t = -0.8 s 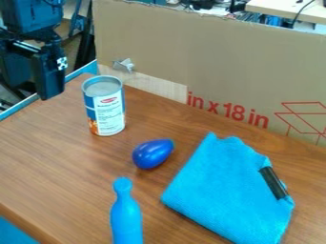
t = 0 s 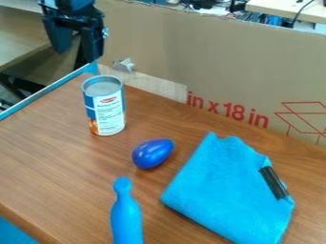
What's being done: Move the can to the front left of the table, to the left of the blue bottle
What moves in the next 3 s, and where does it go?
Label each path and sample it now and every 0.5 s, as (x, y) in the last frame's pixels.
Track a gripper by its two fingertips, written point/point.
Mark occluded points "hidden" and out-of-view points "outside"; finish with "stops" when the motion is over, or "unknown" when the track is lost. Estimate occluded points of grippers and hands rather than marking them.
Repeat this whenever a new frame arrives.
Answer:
blue and white can: (104, 105) (102, 107) (101, 108) (82, 123) (52, 145) (41, 156) (35, 163)
black robot gripper: (61, 52)/(93, 61) (78, 71)/(107, 79) (95, 89)/(121, 97) (84, 105)/(110, 114) (56, 118)/(84, 130) (48, 117)/(76, 129) (43, 116)/(71, 128)

